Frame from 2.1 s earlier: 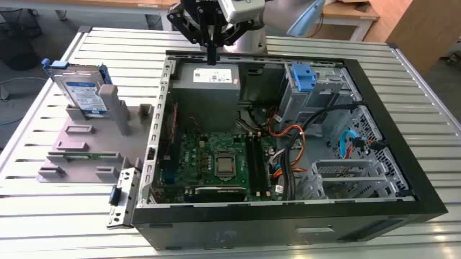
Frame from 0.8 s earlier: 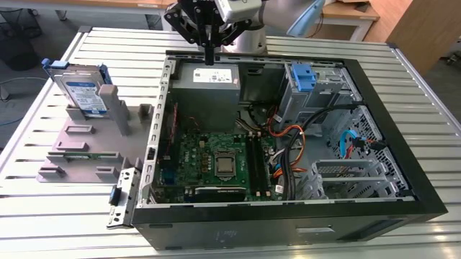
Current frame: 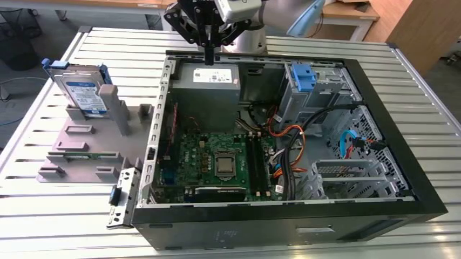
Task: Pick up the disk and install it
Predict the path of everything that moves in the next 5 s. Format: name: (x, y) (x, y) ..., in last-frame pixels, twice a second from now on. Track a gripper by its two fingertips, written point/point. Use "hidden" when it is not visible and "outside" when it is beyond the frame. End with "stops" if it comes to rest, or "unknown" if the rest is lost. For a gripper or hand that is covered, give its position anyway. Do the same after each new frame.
gripper: (212, 62)/(212, 62) (212, 62)/(212, 62) (209, 62)/(209, 62) (204, 62)/(203, 62) (200, 62)/(200, 62) (198, 62)/(197, 62) (197, 62)/(197, 62) (196, 62)/(196, 62) (195, 62)/(194, 62) (192, 62)/(192, 62) (191, 62)/(190, 62)

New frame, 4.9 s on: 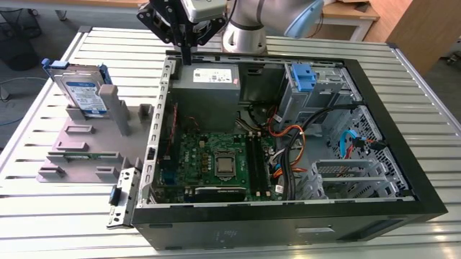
gripper: (191, 62)/(191, 62) (188, 62)/(188, 62) (186, 62)/(186, 62) (184, 62)/(184, 62) (184, 62)/(183, 62) (182, 62)/(182, 62) (180, 62)/(180, 62) stops

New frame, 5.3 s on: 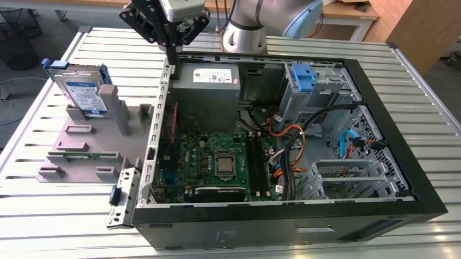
gripper: (177, 62)/(177, 62) (175, 62)/(175, 62) (173, 62)/(173, 62) (171, 62)/(171, 62) (169, 62)/(169, 62) (167, 62)/(166, 62) (164, 62)/(164, 62) (162, 61)/(161, 61) (159, 61)/(159, 61) (156, 61)/(156, 61) (153, 61)/(153, 61)

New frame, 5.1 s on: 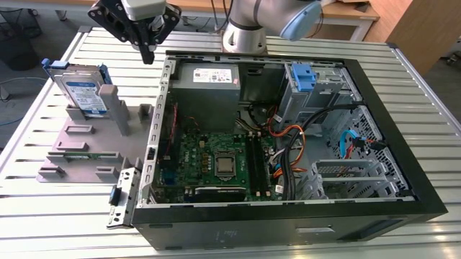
gripper: (153, 61)/(152, 61) (150, 61)/(150, 61) (147, 61)/(147, 61) (144, 61)/(144, 61) (141, 61)/(140, 61) (136, 61)/(136, 61) (132, 61)/(131, 61) (127, 61)/(127, 61) (124, 61)/(123, 61) (120, 61)/(120, 61) (117, 61)/(116, 61)

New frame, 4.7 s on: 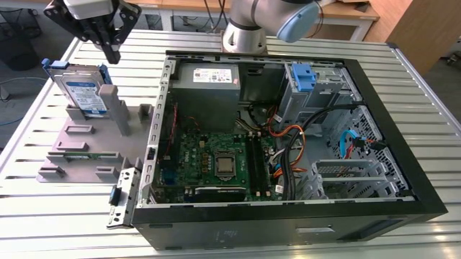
gripper: (119, 61)/(118, 61) (115, 61)/(115, 61) (111, 61)/(111, 61) (108, 61)/(107, 61) (104, 61)/(104, 61) (100, 61)/(100, 61) (97, 61)/(97, 61) (94, 61)/(93, 61) (90, 61)/(90, 61) (86, 61)/(86, 61) (83, 61)/(82, 61)

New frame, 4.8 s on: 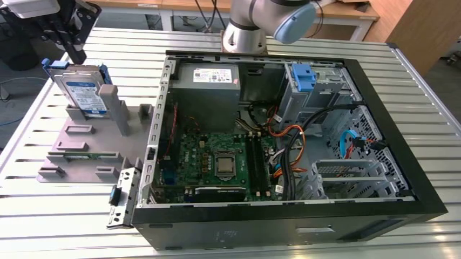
gripper: (84, 61)/(84, 61) (81, 61)/(80, 61) (77, 61)/(77, 61) (74, 61)/(74, 61) (71, 61)/(70, 61) (67, 61)/(67, 61) (64, 61)/(63, 61) (61, 61)/(61, 61) (62, 60)/(62, 60) (65, 59)/(65, 59) (68, 58)/(68, 58)

